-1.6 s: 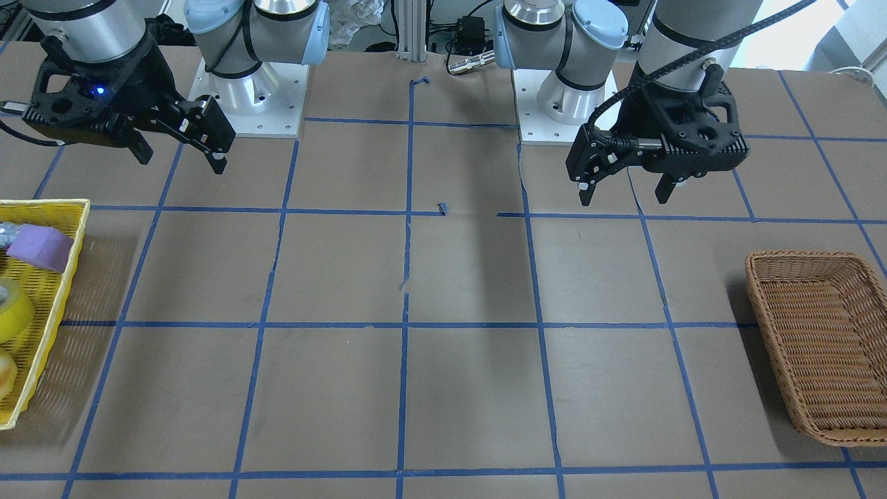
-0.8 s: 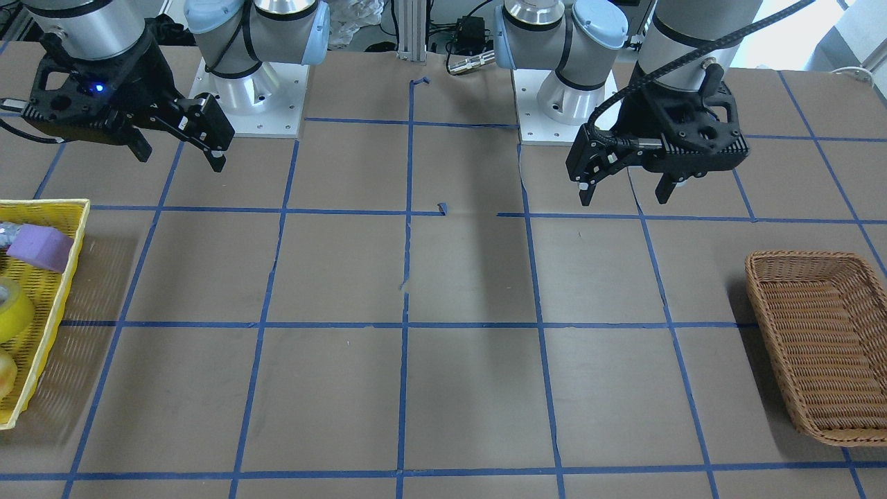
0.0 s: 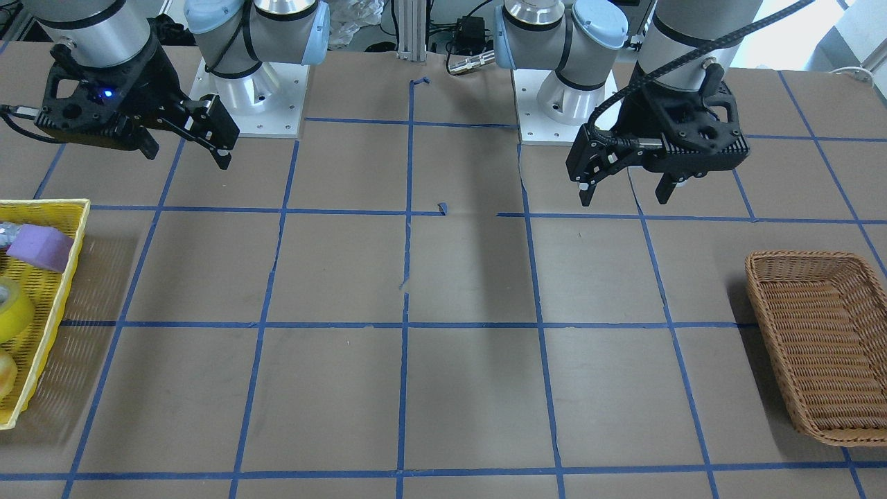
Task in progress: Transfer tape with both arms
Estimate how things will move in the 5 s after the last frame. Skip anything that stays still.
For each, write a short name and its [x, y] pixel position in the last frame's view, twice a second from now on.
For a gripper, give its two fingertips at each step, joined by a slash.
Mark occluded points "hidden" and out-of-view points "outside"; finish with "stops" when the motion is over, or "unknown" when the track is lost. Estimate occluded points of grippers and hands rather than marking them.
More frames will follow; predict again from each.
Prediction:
yellow tape roll: [4, 310] [4, 310] [4, 310] [4, 310] [4, 310] [4, 310] [4, 310] [3, 307] [1, 302] [66, 306] [154, 314]
robot's right gripper: [224, 163]/[158, 154] [225, 163]/[159, 154] [223, 165]/[156, 155] [188, 186]/[121, 171] [89, 261]/[31, 235] [38, 309]/outside [24, 313]/outside [16, 325]/outside outside outside [106, 321]/[97, 313]

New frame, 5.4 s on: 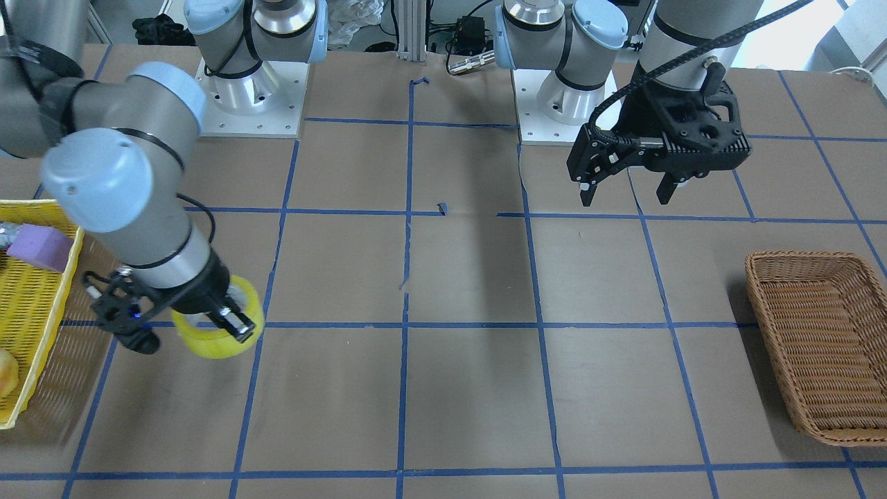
yellow tape roll: [218, 319] [300, 314] [381, 309] [399, 304] [400, 300] stops
robot's left gripper: [657, 200]/[587, 202] [659, 200]/[590, 202] [661, 200]/[591, 202] [661, 200]/[591, 202] [660, 199]/[590, 202] [658, 201]/[589, 204] [651, 206]/[583, 209] [577, 231]/[513, 226] [506, 256]/[452, 248] [460, 268]/[410, 261] [447, 289]/[398, 282]
robot's right gripper: [239, 333]/[231, 325] [350, 343]/[343, 334] [411, 325]/[404, 316] [420, 311]/[413, 303] [419, 306]/[412, 297] [424, 313]/[402, 285] [344, 317]/[310, 279] [252, 269]/[200, 241] [230, 221]/[167, 202] [240, 194]/[175, 179] [243, 176]/[174, 173]

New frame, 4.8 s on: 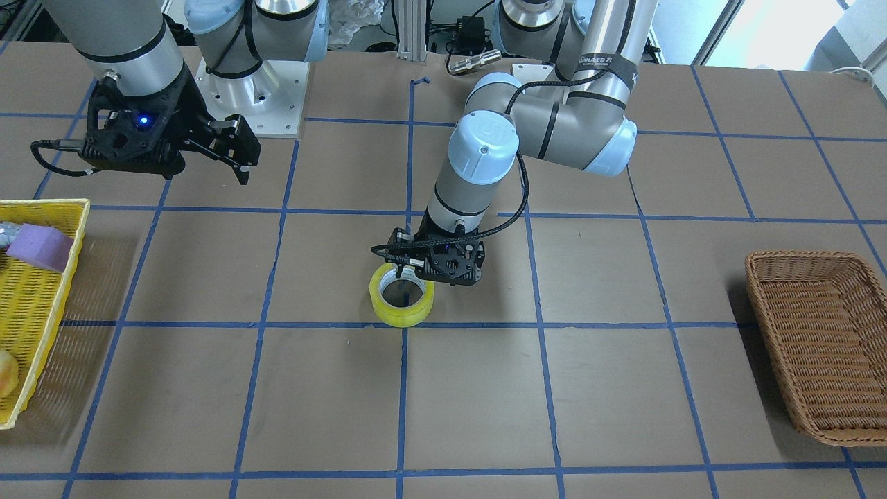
yellow tape roll: [402, 292] [397, 295] [392, 298] [417, 296] [469, 289] [619, 269] [764, 262] [839, 283] [837, 322] [836, 342] [836, 342]
robot's left gripper: [449, 280]/[400, 273] [450, 300]/[401, 295] [431, 300]/[403, 297] [431, 302]/[420, 301] [495, 298]/[482, 295] [633, 283]/[619, 279] [811, 264]/[798, 260] outside/[878, 291] [876, 337]/[865, 335] [879, 345]/[849, 342] [859, 309]/[807, 307]

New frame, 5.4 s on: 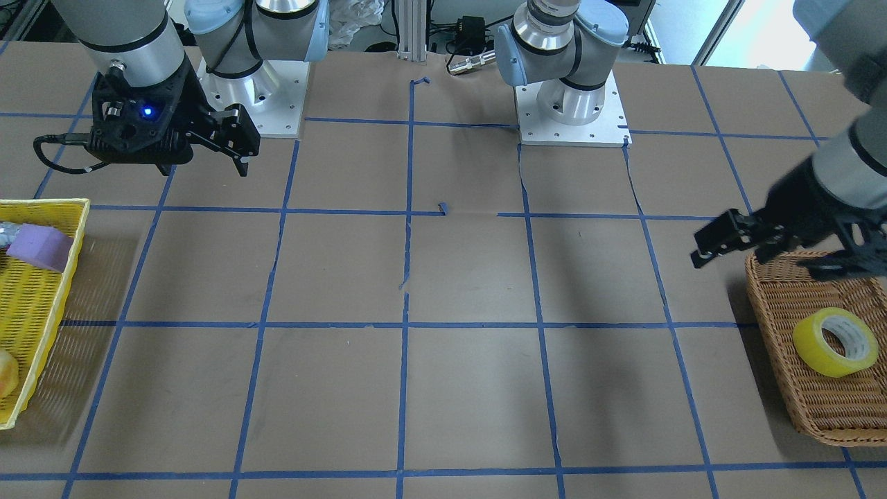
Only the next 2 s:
robot's left gripper: [756, 259]/[698, 263] [648, 196]/[585, 201] [612, 174]/[549, 177] [612, 175]/[549, 177] [618, 182]/[553, 183]

